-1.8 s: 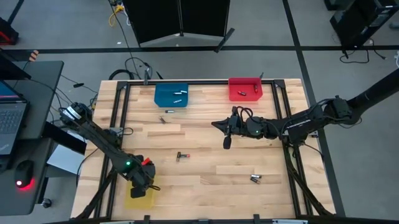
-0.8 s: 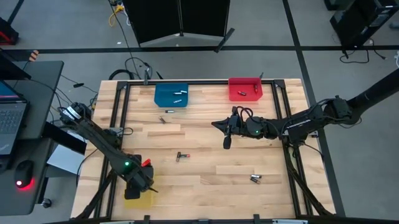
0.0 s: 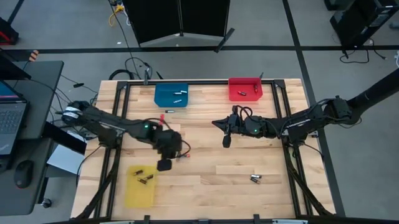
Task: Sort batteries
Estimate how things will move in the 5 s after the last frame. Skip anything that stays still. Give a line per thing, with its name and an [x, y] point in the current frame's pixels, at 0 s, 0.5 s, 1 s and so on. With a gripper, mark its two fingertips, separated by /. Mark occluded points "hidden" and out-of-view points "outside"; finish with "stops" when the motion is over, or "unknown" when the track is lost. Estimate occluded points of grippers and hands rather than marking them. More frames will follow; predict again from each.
red and green battery: [185, 156] hidden hidden hidden [219, 149] [216, 149] hidden hidden hidden hidden hidden
robot's left gripper: [174, 158]/[174, 158] [183, 156]/[182, 161] [187, 153]/[186, 159] [192, 146]/[192, 150] [195, 141]/[195, 141] [194, 139]/[194, 140] [194, 139]/[194, 139] [194, 138]/[194, 139] [196, 137]/[196, 137] [199, 134]/[199, 135] [199, 134]/[199, 134]
robot's right gripper: [212, 123]/[212, 122] [212, 123]/[212, 122] [212, 123]/[213, 122] [214, 135]/[214, 134] [217, 149]/[218, 148] [218, 148]/[219, 146] [218, 155]/[220, 149] [216, 149]/[218, 144] [216, 145]/[216, 143] [231, 98]/[233, 97] [241, 91]/[243, 90]

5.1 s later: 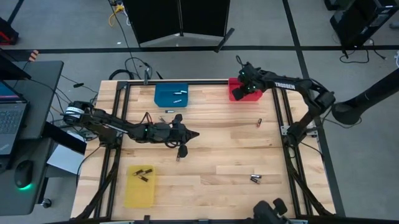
robot's left gripper: [199, 134]/[199, 134] [199, 134]/[199, 134] [199, 134]/[199, 134] [183, 131]/[183, 131] [172, 116]/[172, 116] [172, 111]/[173, 116] [171, 109]/[172, 114] [170, 114]/[170, 117] [178, 117]/[178, 119] [179, 89]/[179, 91] [177, 93]/[178, 94]
robot's right gripper: [241, 92]/[243, 91] [243, 94]/[245, 93] [244, 89]/[249, 86] [237, 105]/[238, 104] [231, 112]/[231, 112] stops

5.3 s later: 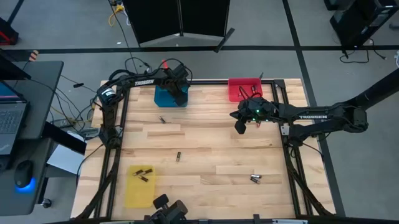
robot's left gripper: [178, 93]/[178, 94] [177, 94]/[179, 97] [180, 85]/[182, 89] [176, 113]/[179, 117] [179, 147]/[182, 150] [179, 152]/[183, 155] [176, 151]/[180, 154] [168, 153]/[172, 155] [168, 154]/[172, 156] [179, 155]/[180, 157] [165, 179]/[166, 181]
robot's right gripper: [230, 115]/[230, 115] [230, 115]/[230, 115] [230, 115]/[230, 115] [229, 119]/[229, 118] [227, 121]/[227, 121] [227, 124]/[227, 123] stops

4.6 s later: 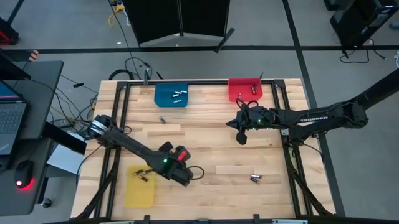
robot's left gripper: [181, 158]/[182, 159] [153, 184]/[155, 186] [136, 190]/[137, 191] [138, 182]/[139, 183] [137, 182]/[139, 183] [136, 180]/[139, 182] [155, 166]/[156, 166] [188, 164]/[188, 164] [203, 154]/[203, 154] stops
robot's right gripper: [227, 125]/[227, 124] [227, 125]/[227, 124] [226, 125]/[226, 125] [226, 125]/[226, 125] [226, 126]/[226, 125] [226, 126]/[226, 125] [235, 130]/[235, 128] [247, 155]/[247, 150] [261, 178]/[261, 174] stops

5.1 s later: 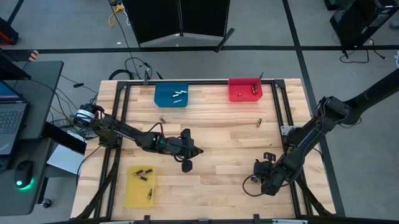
silver and black battery: [256, 176] [256, 176] [256, 176] [256, 176] [256, 176] [253, 173] [240, 160] [223, 153] stops
robot's left gripper: [203, 152]/[203, 152] [203, 152]/[203, 152] [203, 151]/[203, 151] [203, 150]/[203, 151] [203, 150]/[203, 151] [203, 150]/[203, 150] [213, 150]/[213, 151] [214, 147]/[214, 149] [219, 150]/[218, 158] [223, 151]/[222, 160] [225, 153]/[224, 157]
robot's right gripper: [260, 180]/[261, 173] [259, 180]/[260, 173] [260, 179]/[260, 173] [260, 179]/[260, 172] [260, 178]/[260, 171] [260, 174]/[260, 171] [243, 163]/[243, 161] [224, 156]/[224, 153] stops

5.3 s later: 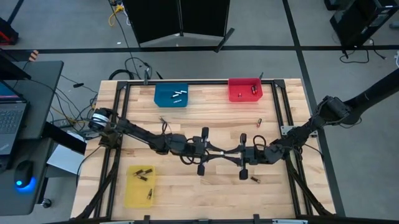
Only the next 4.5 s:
silver and black battery: [223, 154] hidden hidden hidden hidden [176, 99] hidden hidden [177, 99] [177, 99]
robot's left gripper: [225, 153]/[225, 155] [213, 131]/[213, 134] [179, 92]/[180, 93] [173, 93]/[174, 94] [174, 98]/[175, 100] [179, 88]/[182, 93] [183, 92]/[184, 93] [165, 112]/[165, 112] [162, 119]/[162, 121] [164, 116]/[161, 122]
robot's right gripper: [222, 156]/[222, 153] [222, 153]/[224, 144] [222, 145]/[222, 144] stops

